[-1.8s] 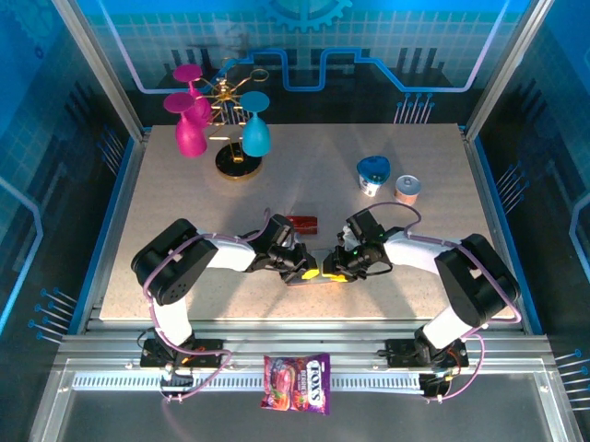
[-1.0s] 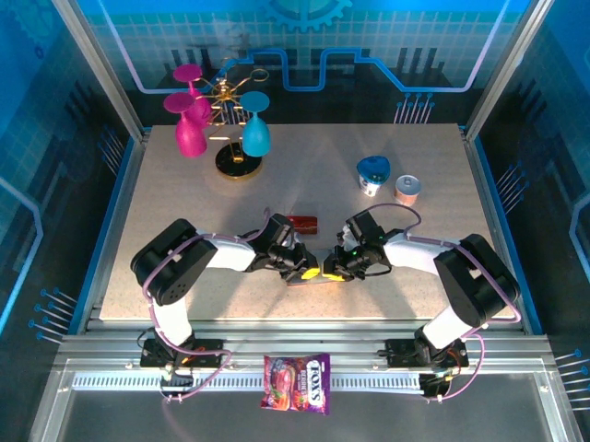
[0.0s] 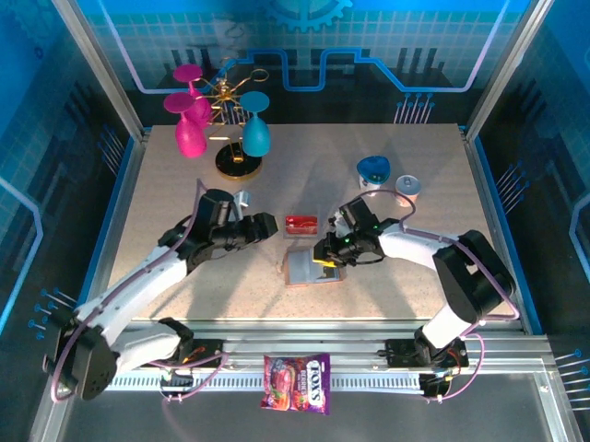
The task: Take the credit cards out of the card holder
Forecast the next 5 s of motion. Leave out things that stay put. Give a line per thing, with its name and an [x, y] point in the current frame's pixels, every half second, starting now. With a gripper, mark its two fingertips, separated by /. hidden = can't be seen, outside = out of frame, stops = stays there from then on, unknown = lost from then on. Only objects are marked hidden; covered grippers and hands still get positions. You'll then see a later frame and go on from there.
robot's left gripper: [263, 233]/[278, 227] [234, 230]/[259, 223] [239, 237]/[263, 229] [247, 250]/[267, 240] [282, 253]/[294, 248] [310, 262]/[315, 259] [315, 262]/[320, 259] stops
robot's right gripper: [314, 259]/[319, 262] [298, 257]/[306, 260] [291, 264]/[303, 268] [290, 262]/[302, 267] [308, 250]/[319, 255] [329, 251]/[340, 257] [333, 253]/[344, 259] stops

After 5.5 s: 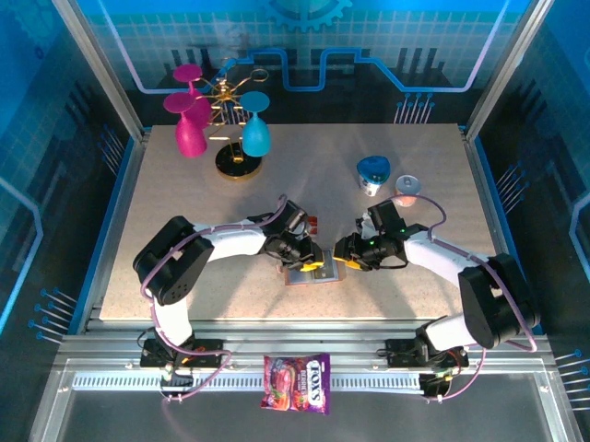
robot's left gripper: [316, 267]/[321, 264] [314, 268]/[320, 266] [313, 268]/[319, 266] [312, 269]/[319, 266] [308, 268]/[314, 266] [303, 267]/[311, 263] [306, 265]/[312, 262] [308, 266]/[313, 264] [308, 266]/[311, 265] [304, 266]/[305, 265] [303, 264]/[309, 261]
robot's right gripper: [334, 256]/[345, 262] [332, 254]/[343, 260] [325, 255]/[334, 261] stops

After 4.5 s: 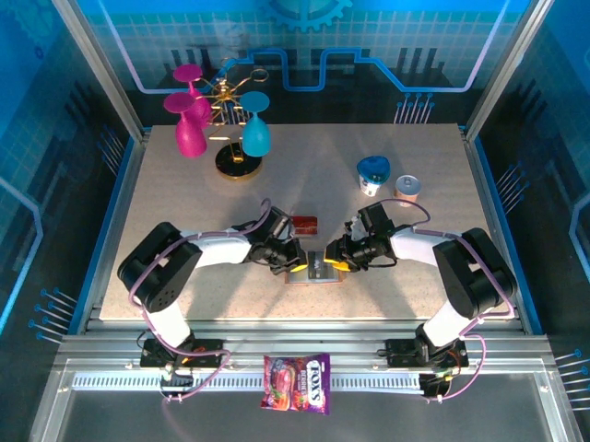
black credit card: [317, 265] [317, 265] [317, 265] [316, 265] [316, 265] [313, 264] [306, 256] [299, 251] [295, 245] [296, 227] [300, 215]
robot's left gripper: [304, 265]/[306, 265] [303, 264]/[309, 261] [305, 266]/[311, 262] [308, 265]/[313, 262] [308, 265]/[310, 264] [304, 262]/[305, 262] [298, 257]/[298, 257] [295, 244]/[295, 244] [293, 240]/[293, 240] [292, 220]/[293, 221] [295, 198]/[295, 198]
robot's right gripper: [325, 259]/[333, 265] [325, 259]/[334, 265] [323, 261]/[328, 264] [322, 263]/[327, 267] [321, 263]/[327, 267] [320, 262]/[327, 267] [320, 262]/[327, 267] [322, 263]/[330, 267] [327, 255]/[334, 259] [330, 254]/[338, 258] [334, 251]/[341, 255]

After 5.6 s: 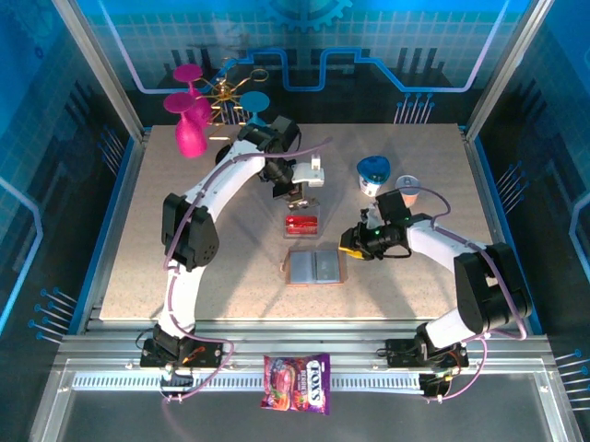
robot's left gripper: [301, 199]/[301, 199] [299, 202]/[299, 203] [302, 202]/[302, 202] [302, 201]/[302, 201] [300, 204]/[300, 204] [298, 209]/[298, 210] [298, 209]/[298, 216] [301, 203]/[301, 211] [307, 192]/[314, 199] [317, 215]/[326, 215] [325, 252]/[334, 249]

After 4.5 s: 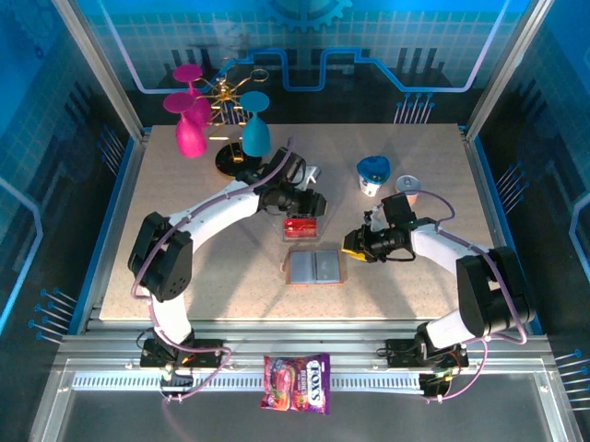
robot's left gripper: [314, 210]/[324, 211] [326, 245]/[336, 243] [324, 263]/[333, 260] [321, 270]/[330, 267] [320, 271]/[327, 269] [316, 272]/[319, 271] [314, 272]/[317, 271] [312, 272]/[314, 271] [312, 272]/[314, 271] [308, 272]/[310, 271] [300, 271]/[302, 270]
robot's right gripper: [342, 249]/[349, 253] [343, 249]/[350, 254] [344, 253]/[351, 258] [342, 254]/[349, 259] [336, 260]/[343, 265] [331, 263]/[336, 266] [326, 265]/[332, 268] stops

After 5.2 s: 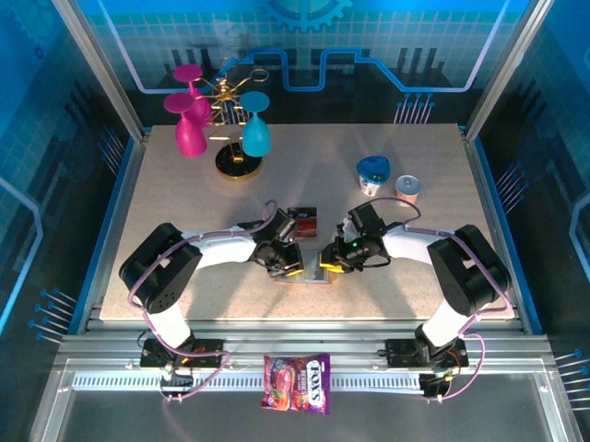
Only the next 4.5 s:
robot's left gripper: [298, 270]/[300, 270] [298, 271]/[300, 270] [299, 270]/[301, 269] [300, 269]/[302, 268] [293, 246]/[299, 243] [263, 238]/[272, 233] [262, 240]/[272, 234] [267, 243]/[276, 238] [269, 243]/[278, 238] [283, 251]/[292, 246]
robot's right gripper: [321, 264]/[327, 267] [319, 262]/[326, 265] [315, 260]/[322, 263] [310, 261]/[317, 264] [306, 259]/[313, 262] [285, 253]/[295, 257] [278, 259]/[290, 264] [280, 260]/[292, 264] [283, 262]/[296, 265] [303, 251]/[315, 256]

